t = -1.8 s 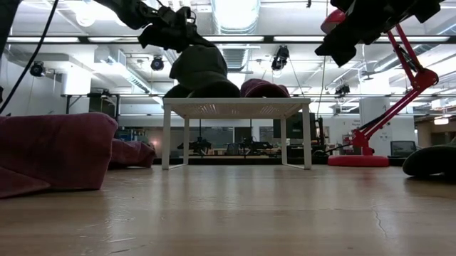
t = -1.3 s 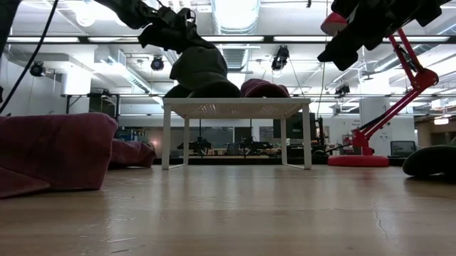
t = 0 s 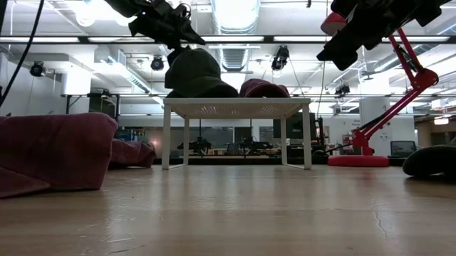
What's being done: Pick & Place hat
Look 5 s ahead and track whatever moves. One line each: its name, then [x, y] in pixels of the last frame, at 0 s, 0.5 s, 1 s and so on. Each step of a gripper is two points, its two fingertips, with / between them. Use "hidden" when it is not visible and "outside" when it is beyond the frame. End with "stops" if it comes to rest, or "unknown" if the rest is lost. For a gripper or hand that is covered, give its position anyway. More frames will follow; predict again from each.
dark green cap: [197, 73] [195, 77] [195, 76] [198, 76] [201, 75] [204, 75] [204, 78] stops
robot's left gripper: [203, 51]/[205, 38] [194, 57]/[199, 47] [199, 55]/[203, 49] [209, 46]/[211, 43] [211, 46]/[211, 47] [216, 47]/[215, 50] [204, 51]/[207, 54] [189, 16]/[194, 11] outside [114, 6]/outside outside
robot's right gripper: [323, 49]/[317, 57] [324, 48]/[317, 57] [323, 49]/[318, 57] [324, 48]/[317, 57] [323, 49]/[318, 56] [323, 48]/[317, 57] [323, 49]/[318, 56] [314, 36]/[310, 45] [320, 15]/[317, 28] [293, 1]/[292, 22] outside

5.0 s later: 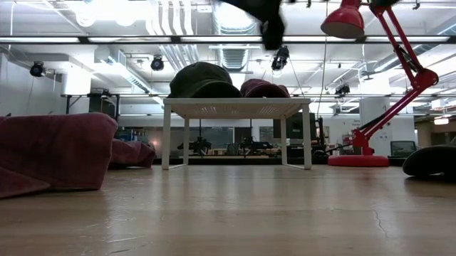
maroon cap: [51, 154] [51, 154] [51, 154] [51, 156] [53, 155] [47, 149] [41, 143] hidden hidden hidden hidden
robot's left gripper: outside outside outside outside outside outside outside outside outside [117, 22]/outside [122, 24]/outside
robot's right gripper: outside [109, 51]/[126, 76] [76, 116]/[98, 127] [74, 129]/[97, 137] [89, 126]/[110, 130] [88, 159]/[109, 163] [68, 115]/[69, 116] outside outside outside outside

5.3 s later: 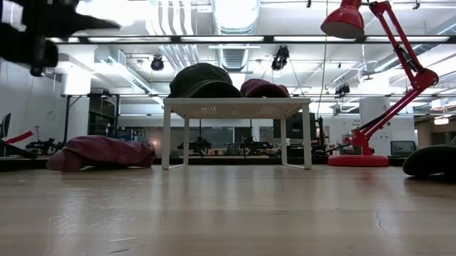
robot's left gripper: [120, 12]/outside outside outside outside outside outside outside outside outside outside outside

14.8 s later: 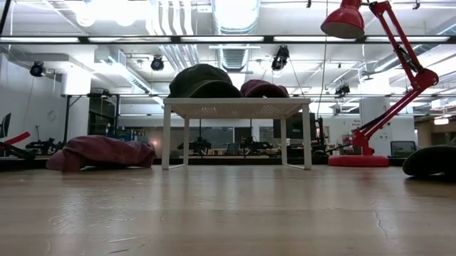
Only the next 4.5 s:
maroon cap: hidden hidden hidden hidden hidden hidden hidden hidden [236, 2] [245, 18]
robot's right gripper: outside outside outside outside outside outside outside outside outside [272, 18]/[272, 19]

